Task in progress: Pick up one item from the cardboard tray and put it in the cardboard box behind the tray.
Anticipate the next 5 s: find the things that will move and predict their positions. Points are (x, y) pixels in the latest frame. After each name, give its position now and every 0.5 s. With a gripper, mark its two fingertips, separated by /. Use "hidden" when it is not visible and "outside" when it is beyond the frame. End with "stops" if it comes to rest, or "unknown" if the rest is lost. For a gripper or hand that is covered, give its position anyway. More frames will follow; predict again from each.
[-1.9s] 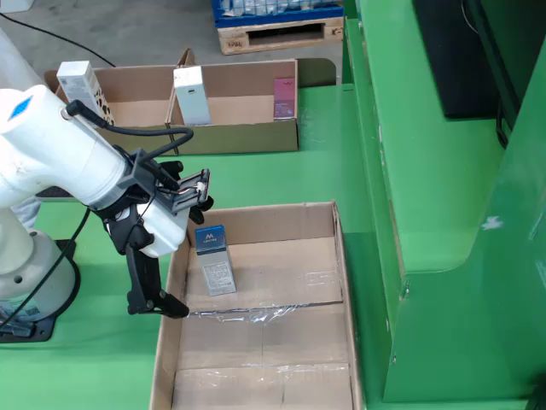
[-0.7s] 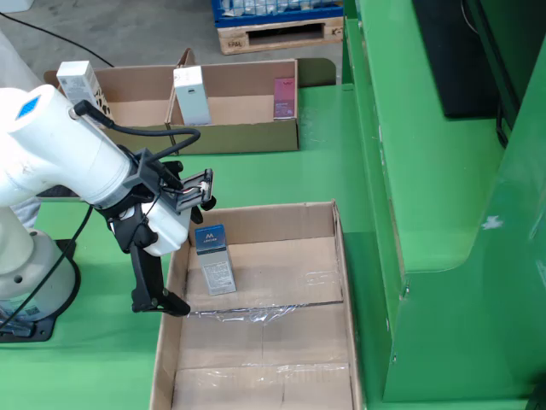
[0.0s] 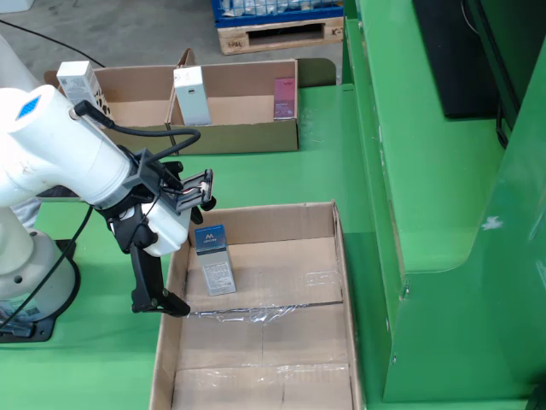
robot's right gripper: (198, 219)/(190, 299) (198, 219)/(190, 299) (198, 219)/(190, 299) (198, 219)/(190, 299) (197, 216)/(192, 294) (192, 203)/(192, 274) (187, 190)/(193, 255) (188, 186)/(198, 247) (200, 180)/(210, 240) (206, 189)/(217, 248) (205, 195)/(216, 256)

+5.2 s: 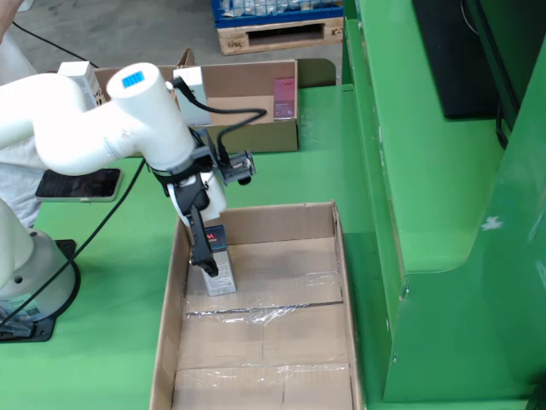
robot's right gripper: (205, 201)/(214, 264) (209, 207)/(217, 269) (209, 214)/(217, 276) (210, 219)/(217, 280) (210, 220)/(217, 282) (211, 223)/(218, 281) (214, 236)/(218, 277) (215, 246)/(218, 270) stops

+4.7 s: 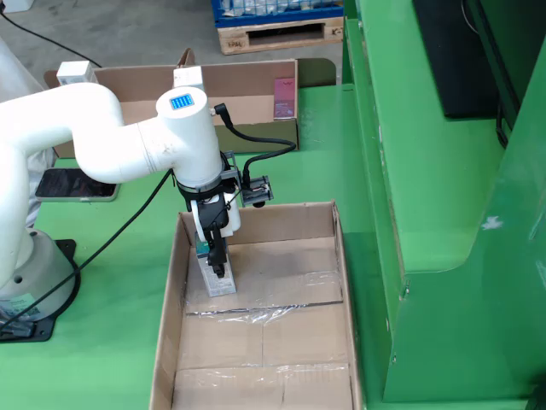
blue and silver carton: (216, 262) (213, 264) (211, 253) (211, 228) (211, 200) (207, 186) (200, 169) (194, 152) (182, 145) (167, 144) (148, 144)
robot's right gripper: (215, 245)/(218, 270) (215, 246)/(218, 270) (213, 233)/(216, 257) (206, 203)/(210, 227) (203, 181)/(208, 204) (202, 173)/(208, 194) (198, 159)/(209, 175) (187, 140)/(204, 150) (171, 135)/(190, 139) (156, 138)/(175, 140) (134, 140)/(156, 137)

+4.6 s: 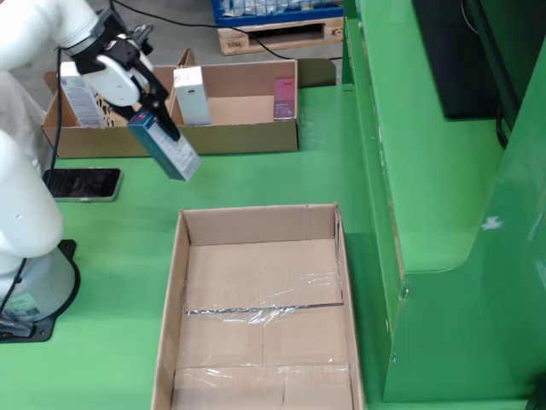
blue and silver carton: (164, 144) (145, 144) (125, 144) (119, 140) (121, 132) (123, 125) (144, 92) (164, 59) (174, 36) (168, 27) (178, 12)
robot's right gripper: (151, 140)/(171, 141) (131, 141)/(153, 138) (110, 145)/(135, 137) (94, 149)/(119, 136) (95, 136)/(119, 120) (108, 133)/(132, 117) (132, 93)/(152, 73) (157, 55)/(170, 30) (165, 53)/(175, 28) (152, 33)/(164, 9) (162, 19)/outside

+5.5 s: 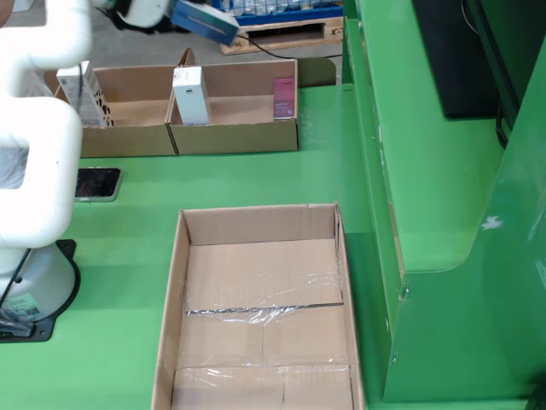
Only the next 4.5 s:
blue and silver carton: (205, 21) (247, 58) (252, 62) (257, 67) (259, 69) (259, 71) (259, 73) (232, 103) stops
plain white carton: (192, 97) (193, 97) (194, 98) (194, 98) (194, 98) (194, 98) (194, 98) (181, 102) stops
robot's right gripper: (176, 11)/outside (232, 55)/(245, 34) (242, 67)/(255, 47) (244, 71)/(258, 51) (244, 71)/(258, 51) (242, 73)/(258, 49) (233, 79)/(259, 38) (226, 93)/(261, 45) stops

